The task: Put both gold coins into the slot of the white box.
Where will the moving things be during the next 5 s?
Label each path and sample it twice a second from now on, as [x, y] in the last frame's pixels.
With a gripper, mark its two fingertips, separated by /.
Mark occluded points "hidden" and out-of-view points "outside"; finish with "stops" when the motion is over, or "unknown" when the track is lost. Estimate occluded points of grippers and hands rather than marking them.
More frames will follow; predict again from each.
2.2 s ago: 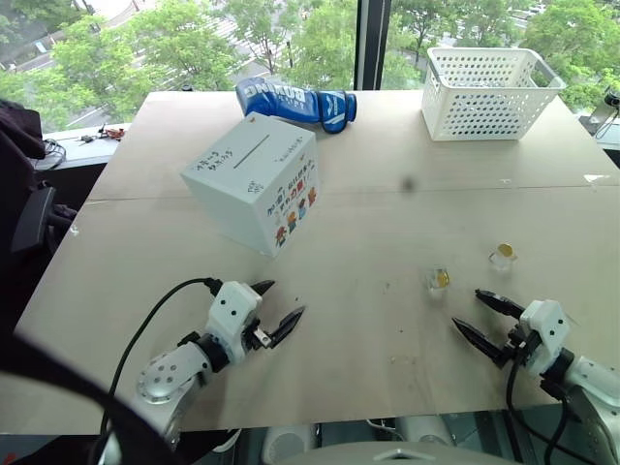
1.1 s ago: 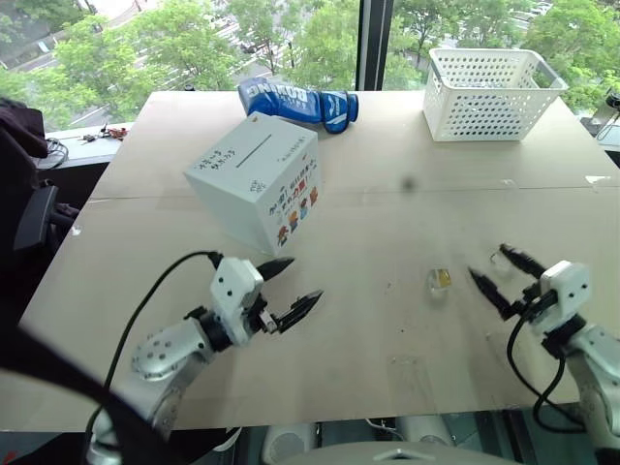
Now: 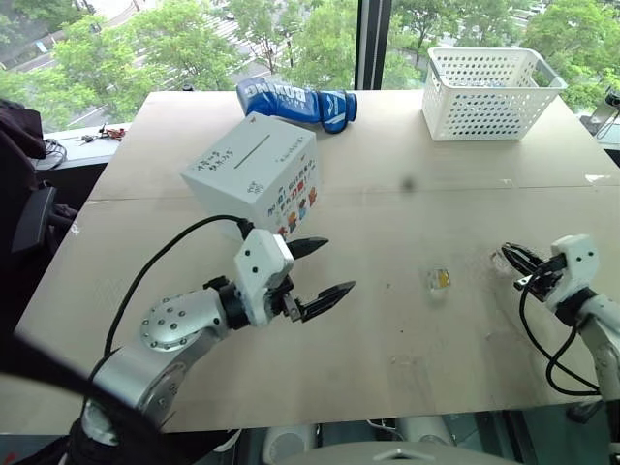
gold coin: [506, 250] [431, 161] [382, 120] [363, 122] [362, 126] [357, 134] [343, 134] [297, 125] [243, 121] [239, 140] [241, 145]
left gripper: [329, 240]/[356, 282] [326, 137]/[339, 152] [333, 101]/[337, 103] [348, 117]/[352, 119] [347, 121]/[351, 124] [344, 129]/[348, 133] [332, 128]/[336, 131] [290, 116]/[294, 119] [242, 110]/[246, 114] [241, 131]/[245, 134] [247, 140]/[251, 142]
right gripper: [502, 248]/[506, 244] [428, 157]/[432, 152] [380, 115]/[384, 110] [360, 116]/[364, 111] [354, 118]/[358, 114] [348, 130]/[351, 125] [354, 143]/[356, 132] [371, 163]/[378, 137] [381, 184]/[397, 142] [371, 184]/[388, 141] [367, 182]/[384, 139]

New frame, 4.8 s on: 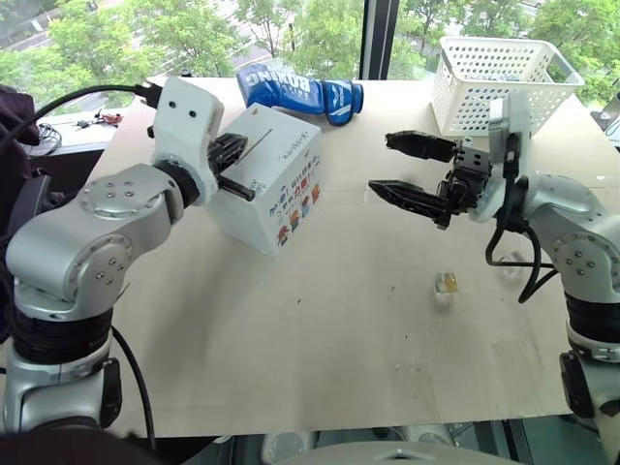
gold coin: [444, 279] [444, 279] [444, 279] [444, 279] [444, 279] [444, 279] [442, 250] [415, 166] [379, 109] [365, 122] [340, 130]
left gripper: [243, 136]/[247, 139] [253, 145]/[257, 148] [281, 124]/[305, 143] [315, 182]/[341, 212] [324, 223]/[345, 254] [332, 264]/[350, 296] [333, 244]/[353, 271] [338, 170]/[352, 183] [344, 107]/[348, 110] [352, 116]/[355, 120] [339, 123]/[343, 127]
right gripper: [368, 182]/[386, 139] [364, 182]/[383, 139] [384, 217]/[405, 179] [406, 250]/[426, 220] [423, 261]/[436, 244] [441, 272]/[446, 268] [439, 245]/[444, 241] [420, 156]/[425, 151] [384, 94]/[389, 89] [367, 108]/[372, 103] [356, 125]/[363, 116]

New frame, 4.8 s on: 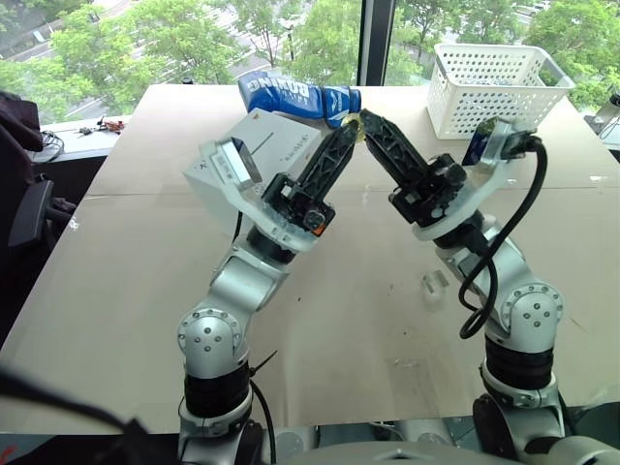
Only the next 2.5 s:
gold coin: [356, 128] [316, 133] [277, 139] [254, 147] hidden hidden
left gripper: [355, 120]/[358, 124] [316, 127]/[320, 131] [277, 134]/[281, 138] [252, 143]/[258, 147] [238, 139]/[257, 147] [223, 128]/[263, 143]
right gripper: [359, 115]/[364, 110] [351, 139]/[361, 123] [343, 164]/[358, 137] [341, 173]/[359, 139] [342, 174]/[360, 139] [344, 181]/[362, 145]

